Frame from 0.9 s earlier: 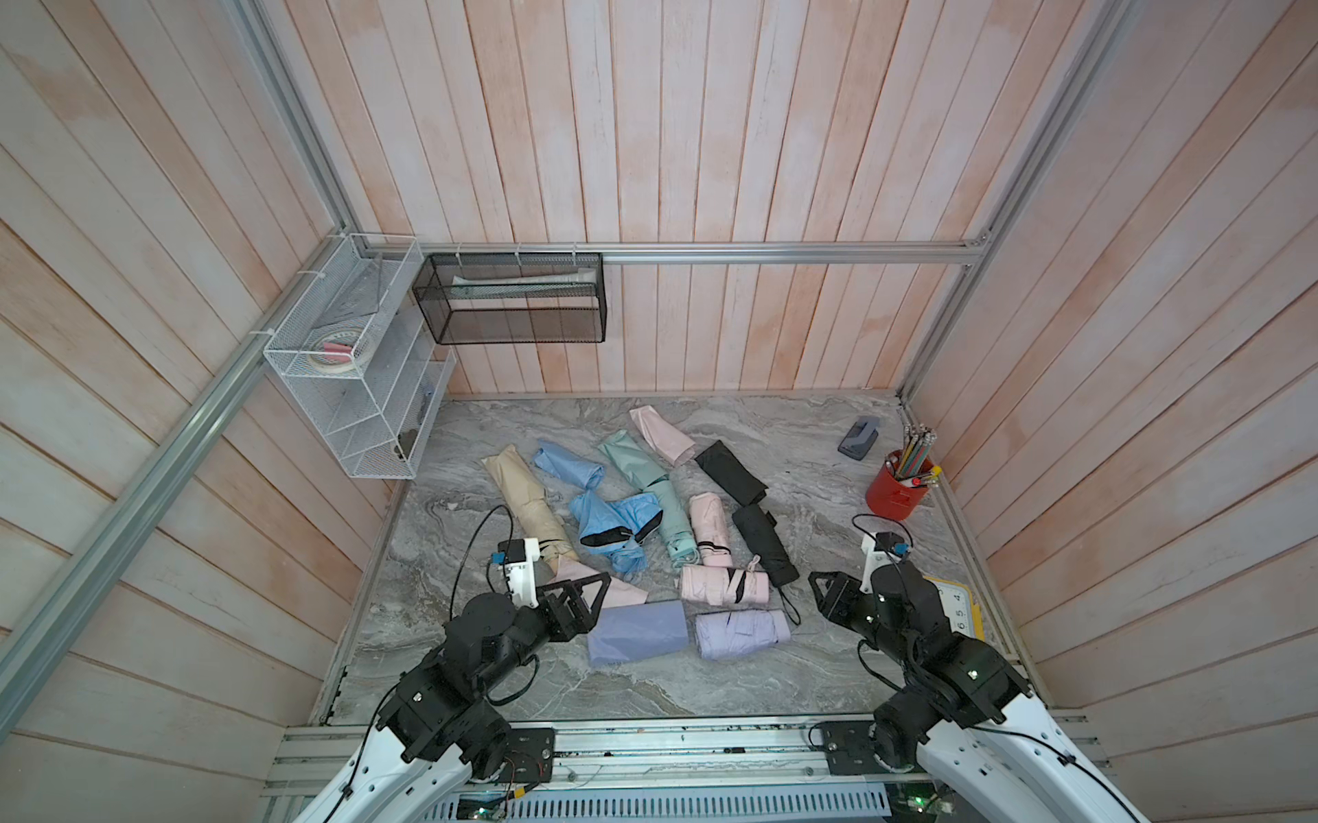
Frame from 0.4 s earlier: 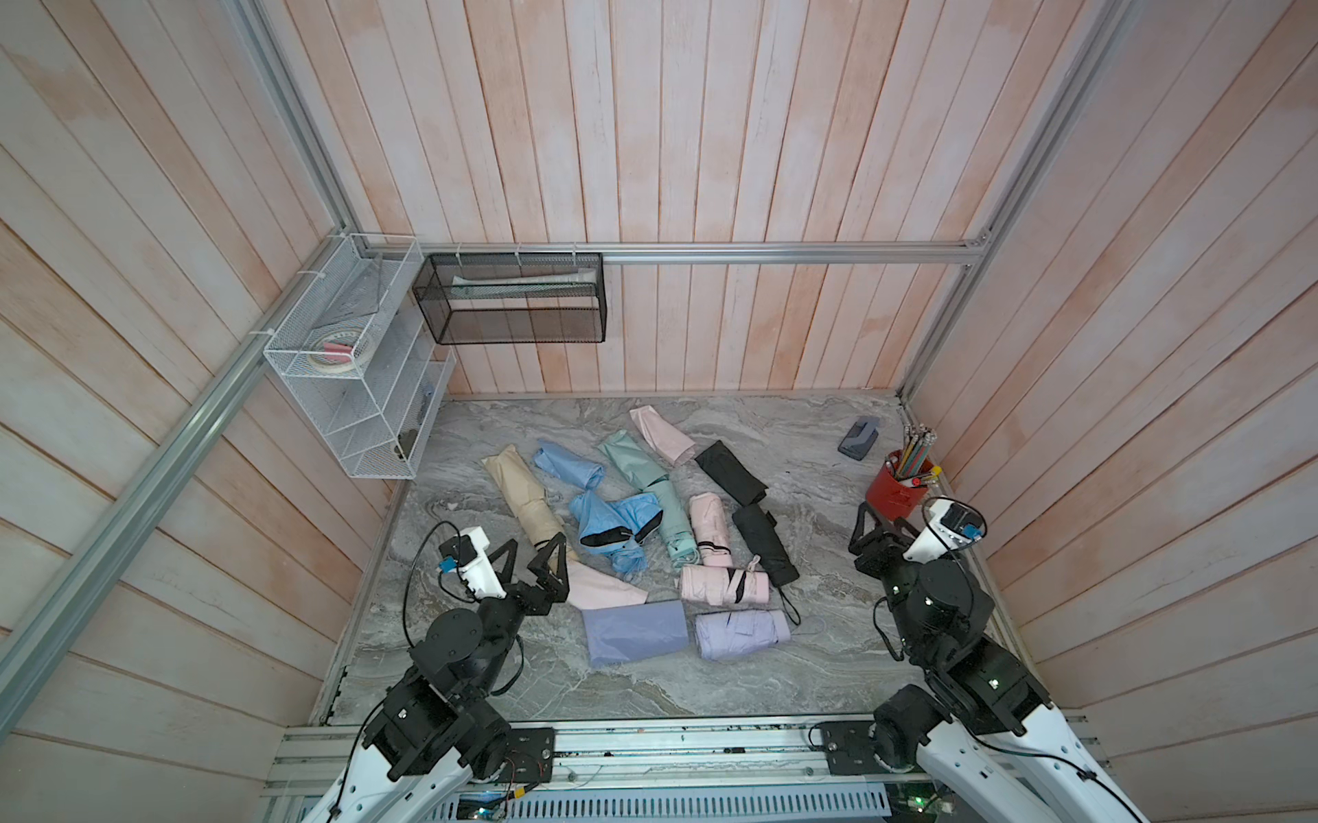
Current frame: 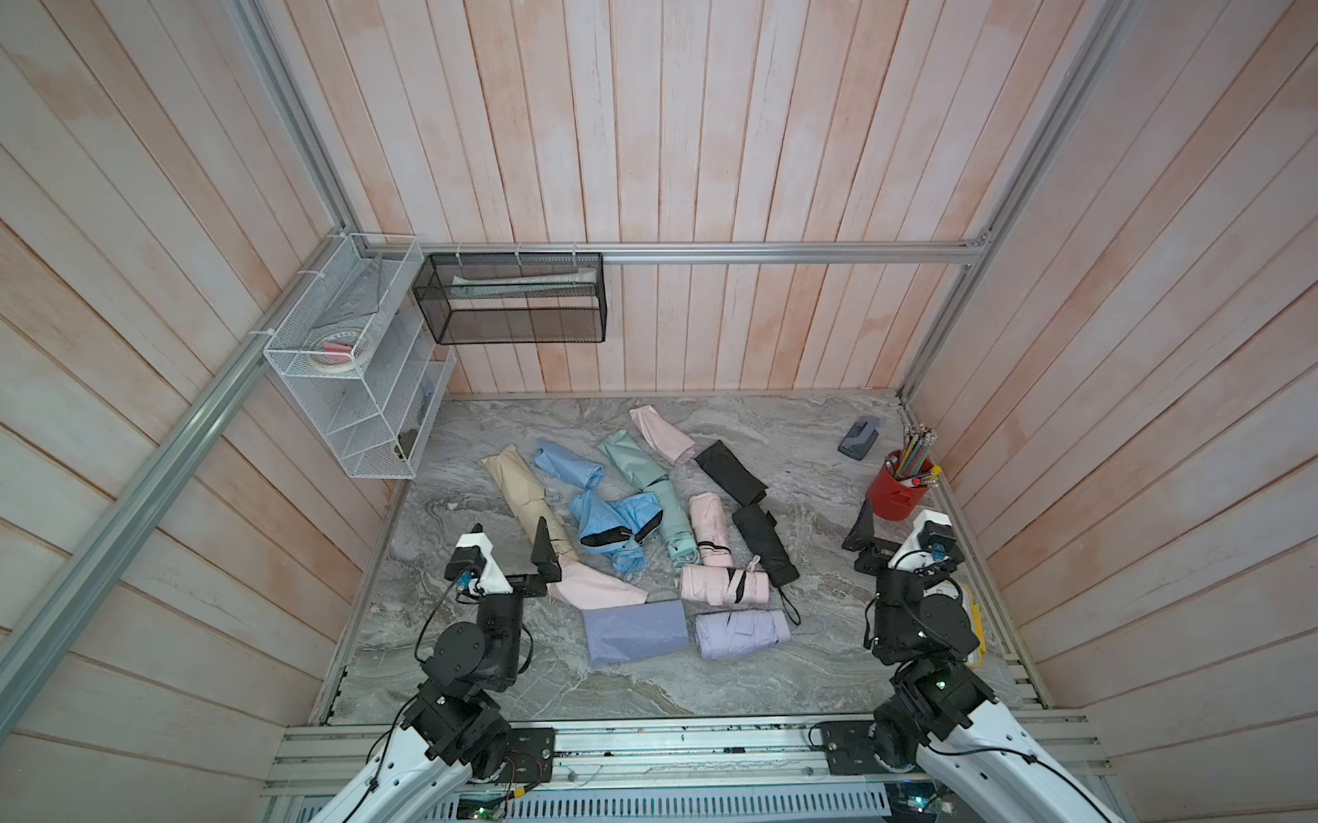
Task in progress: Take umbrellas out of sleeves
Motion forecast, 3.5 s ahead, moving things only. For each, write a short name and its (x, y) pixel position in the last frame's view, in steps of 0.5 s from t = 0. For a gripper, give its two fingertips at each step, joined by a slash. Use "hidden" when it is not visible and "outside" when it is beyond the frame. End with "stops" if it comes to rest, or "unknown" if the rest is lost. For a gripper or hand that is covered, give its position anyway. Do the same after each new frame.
robot's left gripper: (482, 525)/(543, 520) (471, 519)/(533, 512) (473, 516)/(531, 508) (459, 518)/(516, 505) (477, 518)/(531, 513) (481, 489)/(531, 489) (487, 497)/(536, 497) (489, 498)/(537, 498)
robot's right gripper: (868, 500)/(931, 515) (866, 506)/(927, 518) (859, 502)/(917, 513) (844, 516)/(899, 523) (844, 502)/(898, 508) (847, 493)/(898, 499) stops

